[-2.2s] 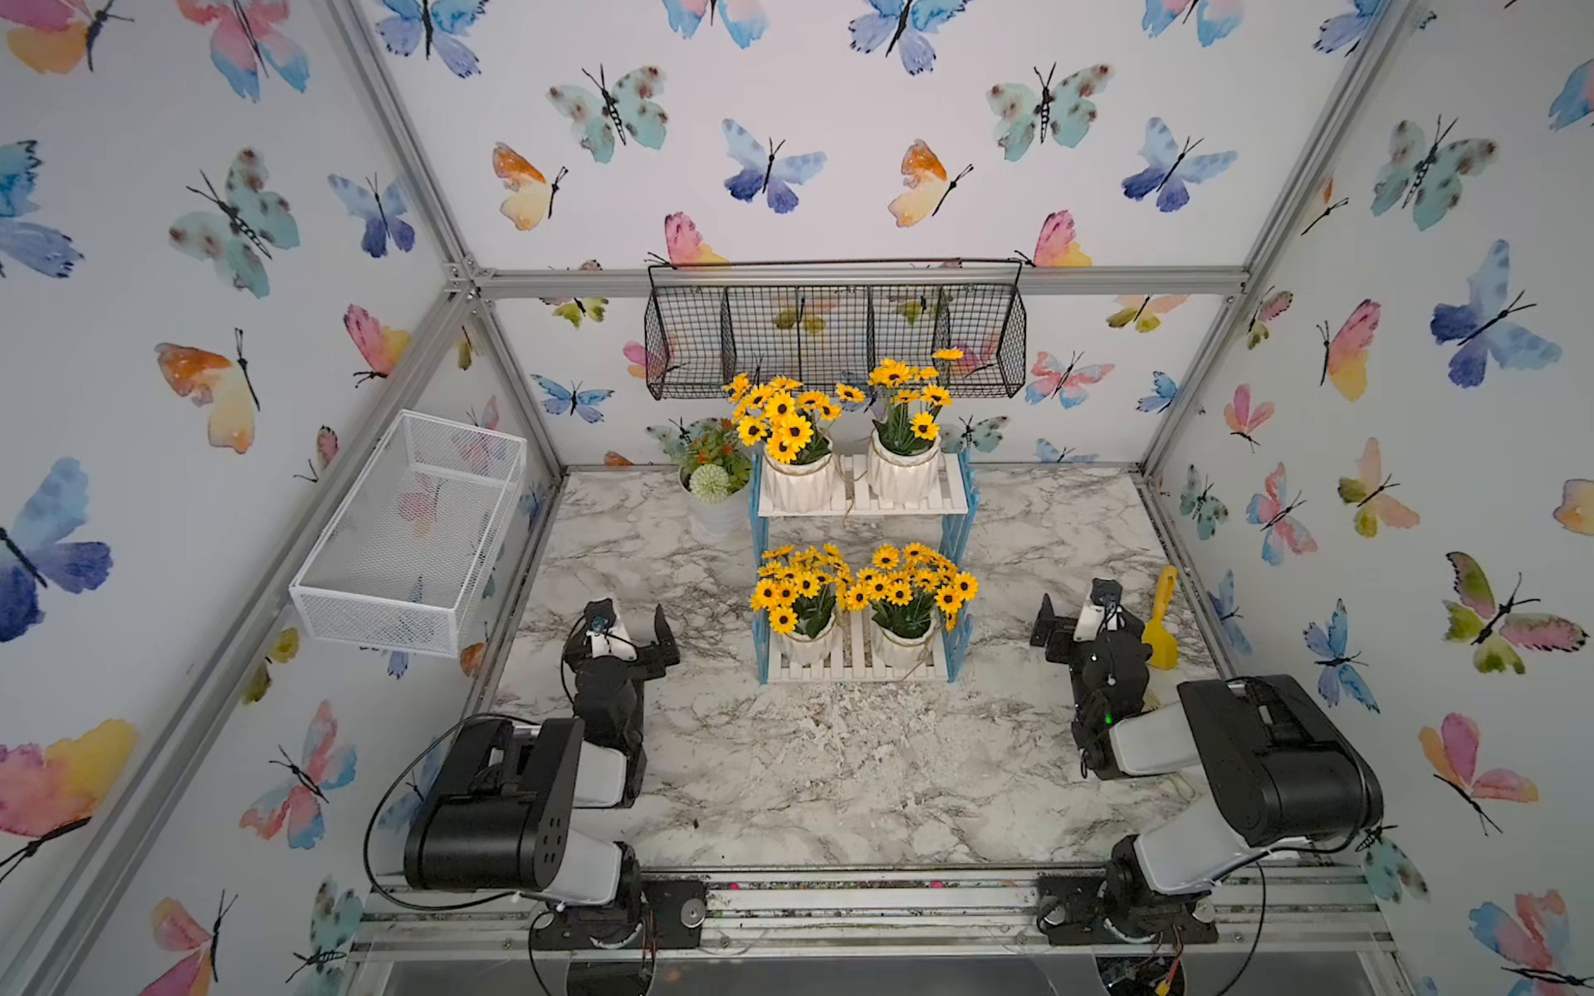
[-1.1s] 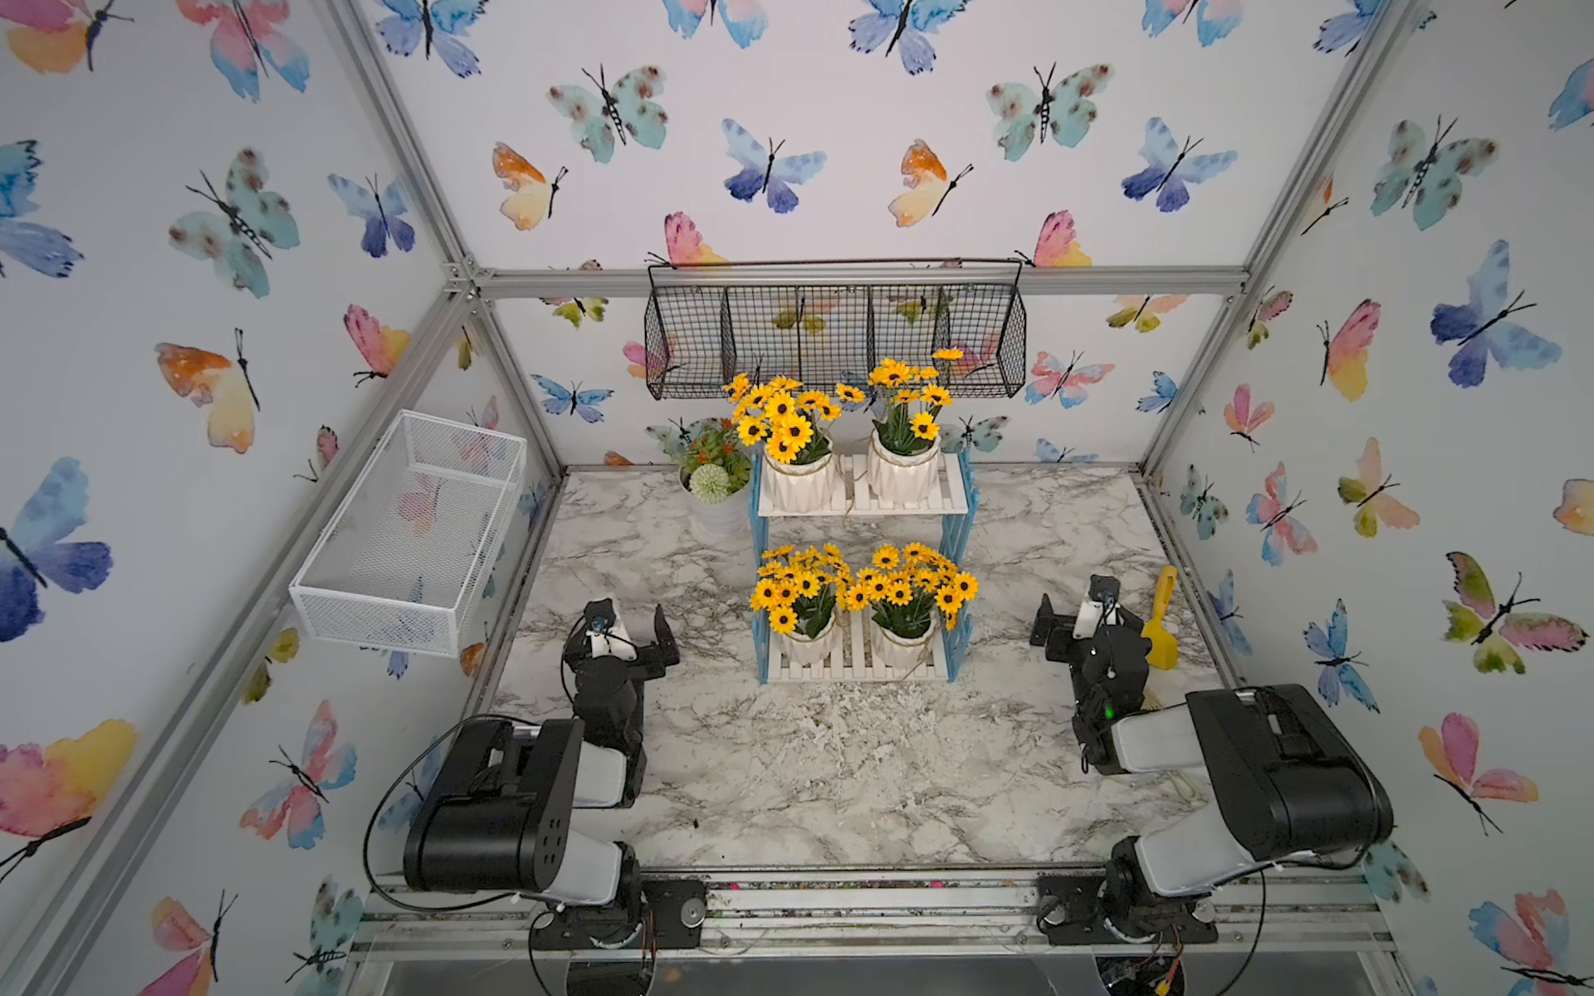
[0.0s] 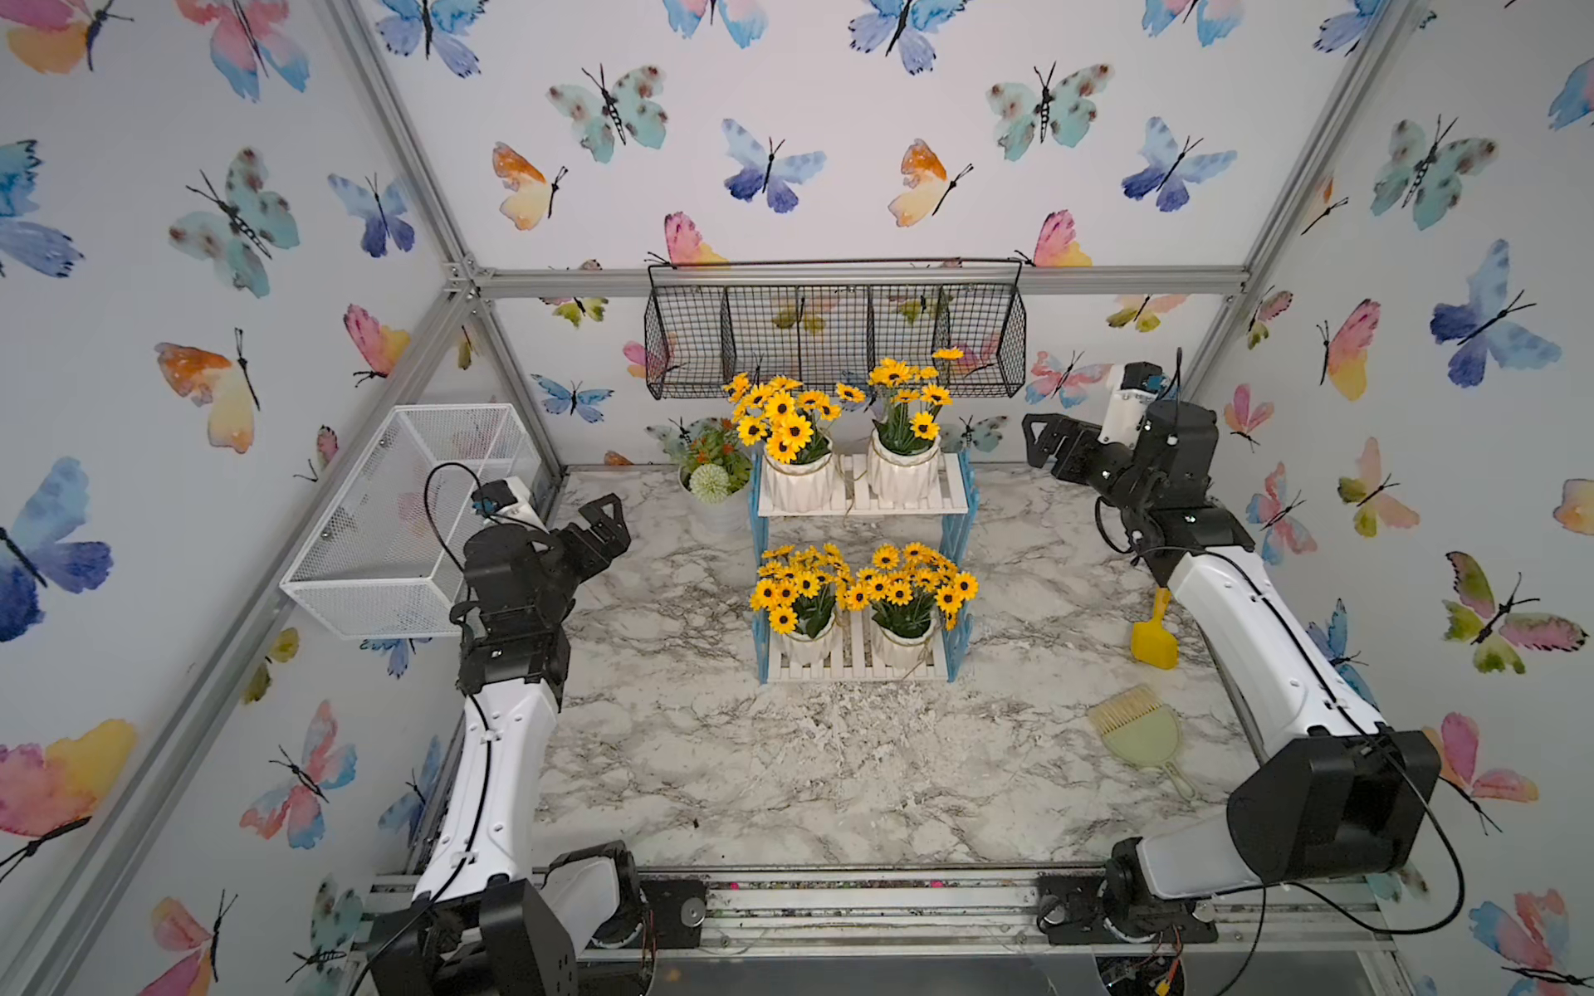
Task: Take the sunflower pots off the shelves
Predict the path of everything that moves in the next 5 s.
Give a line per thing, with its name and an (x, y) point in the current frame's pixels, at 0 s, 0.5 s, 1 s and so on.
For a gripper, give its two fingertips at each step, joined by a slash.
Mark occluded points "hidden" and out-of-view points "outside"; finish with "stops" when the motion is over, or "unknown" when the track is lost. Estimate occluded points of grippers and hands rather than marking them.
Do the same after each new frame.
robot's left gripper: (559, 532)/(614, 499) (563, 549)/(619, 519) (621, 532)/(681, 510) (617, 480)/(679, 459) (654, 446)/(712, 435) (681, 438)/(737, 430) (704, 440)/(757, 433) (721, 445)/(773, 440) (726, 444)/(775, 440) (729, 456)/(771, 453) (731, 458)/(767, 457)
robot's right gripper: (1027, 417)/(1082, 428) (1023, 439)/(1078, 451) (1028, 458)/(1085, 474) (1020, 462)/(1076, 476) (1006, 470)/(1060, 482) (990, 473)/(1040, 483) (980, 488)/(1028, 496) (964, 497)/(1011, 503) (960, 498)/(1009, 503) (944, 503)/(993, 506) (944, 503)/(993, 506)

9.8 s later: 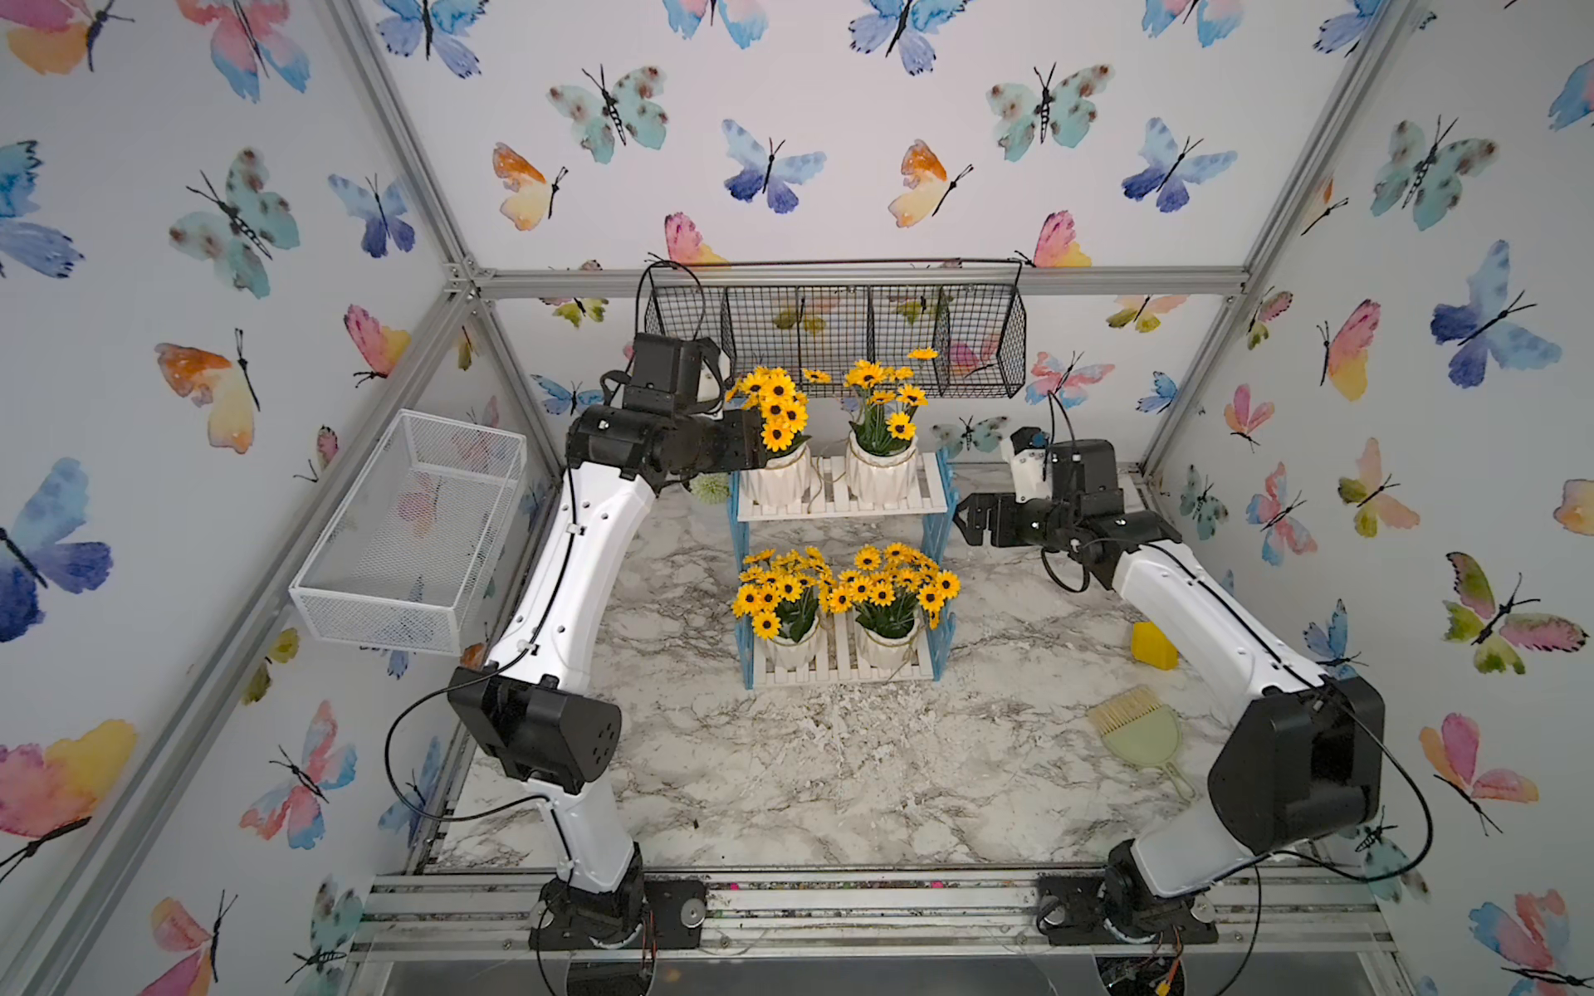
robot's left gripper: (725, 447)/(773, 442) (711, 438)/(779, 434) (691, 432)/(757, 432) (652, 406)/(713, 418) (649, 396)/(700, 409) stops
robot's right gripper: (953, 510)/(1006, 506) (963, 520)/(1013, 495) (946, 523)/(986, 477) (925, 487)/(959, 432) (907, 475)/(933, 422) (898, 464)/(917, 417) (885, 462)/(904, 416) (884, 465)/(901, 418) (877, 479)/(892, 433) (877, 484)/(892, 436) (877, 470)/(895, 423)

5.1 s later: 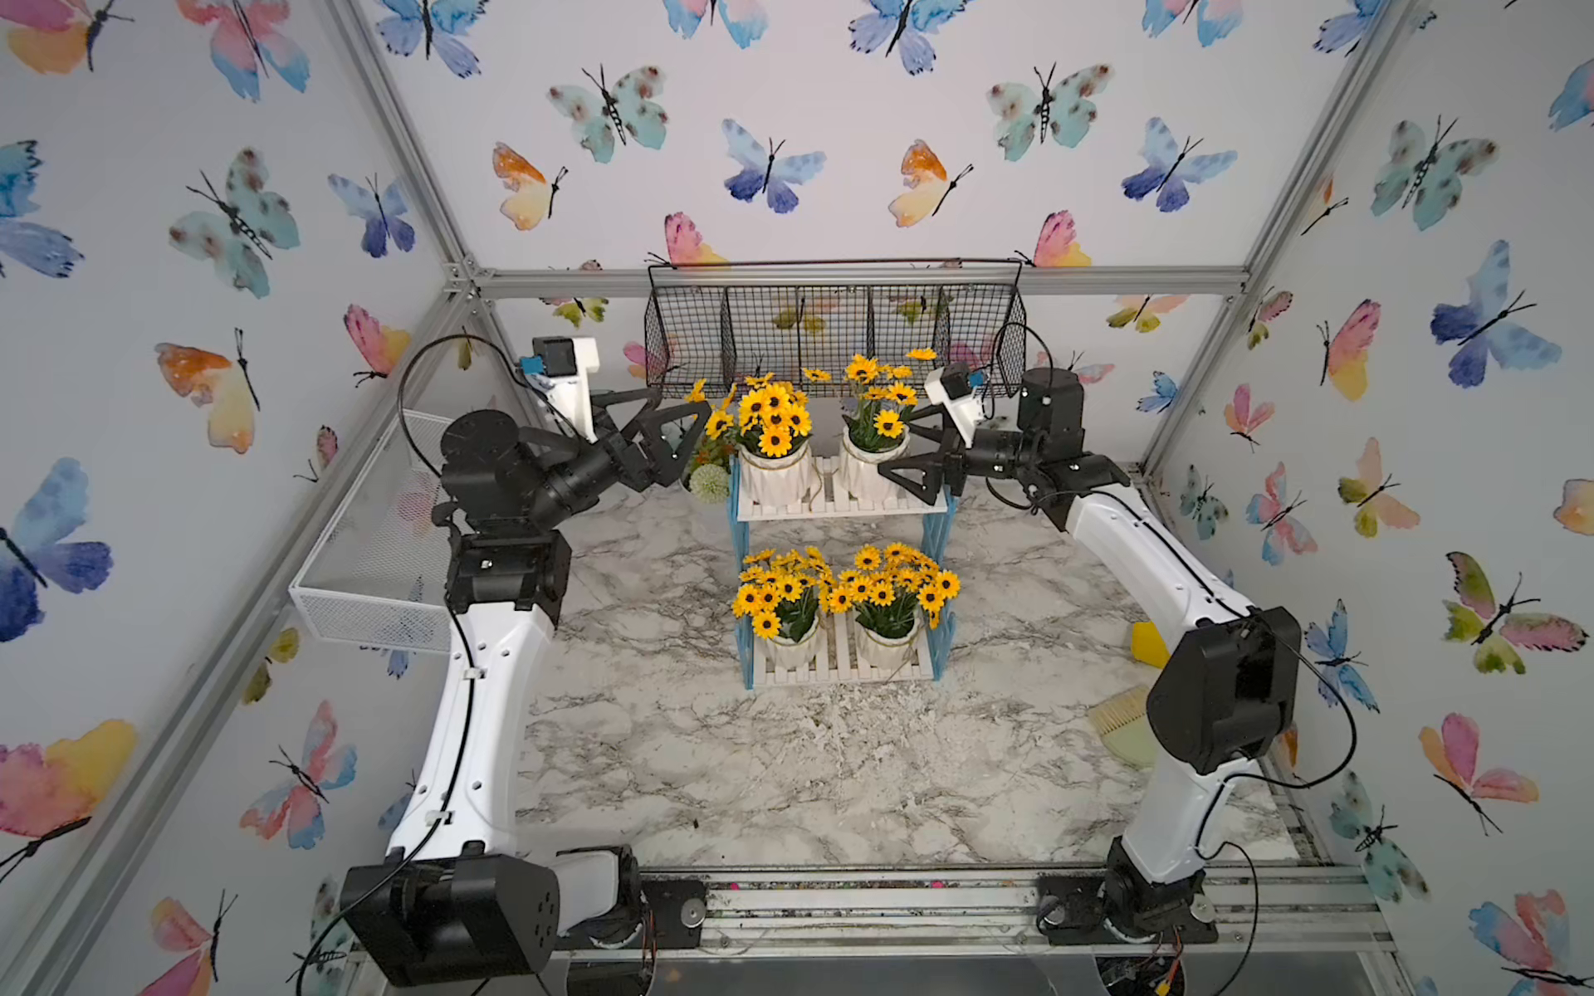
sunflower pot: (877, 433) (876, 433) (874, 433) (872, 431) (869, 431) (870, 433) (872, 435) (875, 438) (882, 441) (883, 443) (877, 482)
robot's right gripper: (877, 469)/(895, 423) (871, 464)/(889, 418) (862, 463)/(881, 418) (858, 460)/(876, 418) (857, 461)/(874, 418) (858, 463)/(876, 420) (860, 467)/(878, 424) (863, 470)/(882, 427) (868, 475)/(888, 432) (870, 477)/(890, 432) (867, 518)/(887, 467)

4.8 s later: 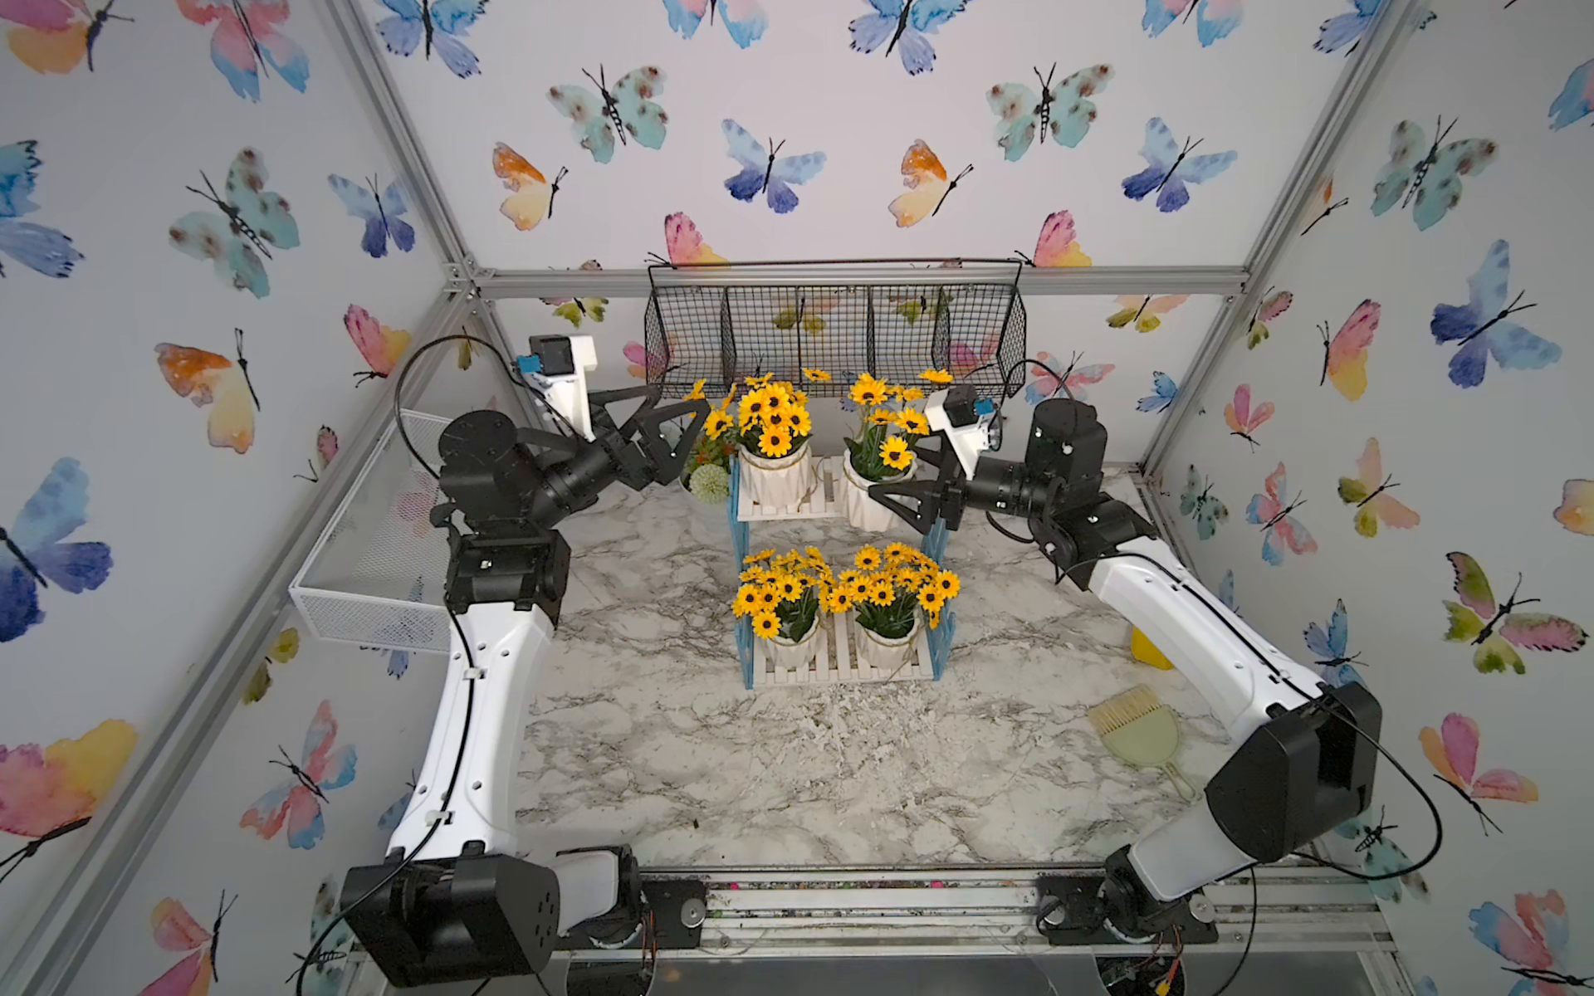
sunflower pot: (882, 456) (871, 512) (859, 573) (845, 634) (827, 690) (807, 710) (788, 710) (765, 703) (743, 695) stops
robot's right gripper: (868, 494)/(888, 445) (863, 549)/(882, 495) (852, 616)/(868, 558) (840, 674)/(853, 616) (830, 727)/(841, 670) (804, 764)/(817, 710) (780, 750)/(797, 699) (757, 745)/(776, 696) (735, 734)/(754, 686) stops

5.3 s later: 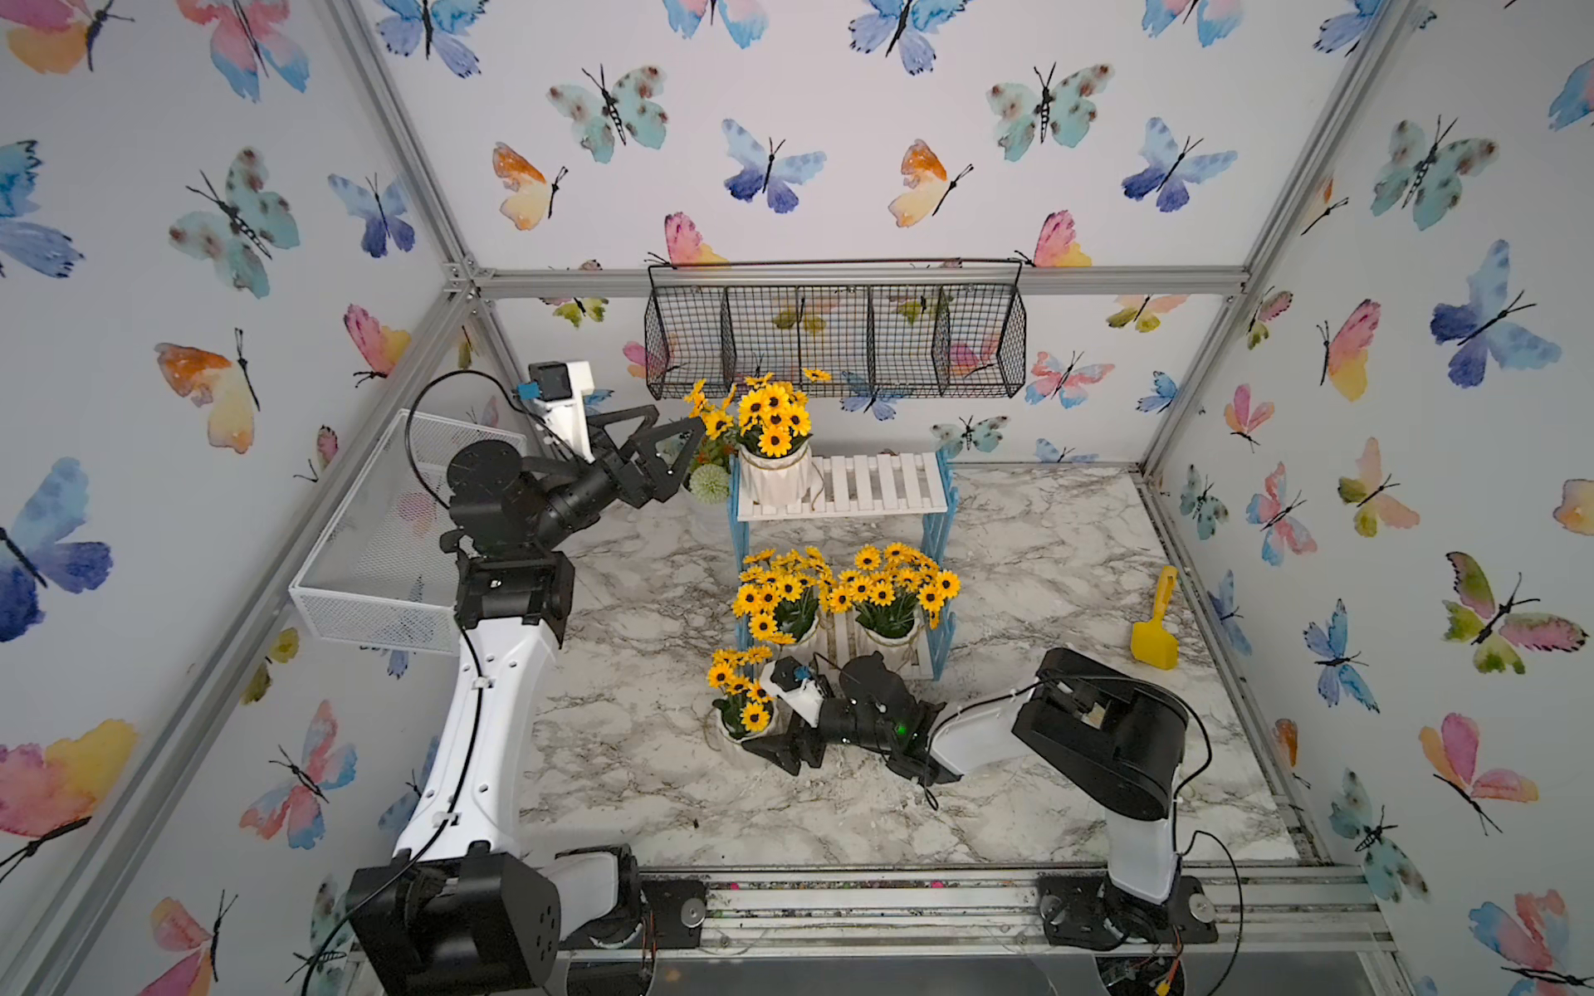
robot's left gripper: (654, 409)/(698, 421) (654, 418)/(698, 428) (645, 416)/(694, 429) (650, 429)/(703, 453) (703, 429)/(752, 464) (714, 428)/(759, 467) (732, 434)/(768, 476) (741, 425)/(771, 466) (757, 424)/(783, 467) (770, 424)/(795, 467) (780, 425)/(803, 467)
robot's right gripper: (743, 744)/(760, 694) (753, 770)/(773, 712) (762, 748)/(783, 683) (802, 688)/(838, 623) (895, 565)/(949, 520) (958, 506)/(1013, 480) (972, 456)/(1025, 451) (966, 457)/(1017, 454) stops

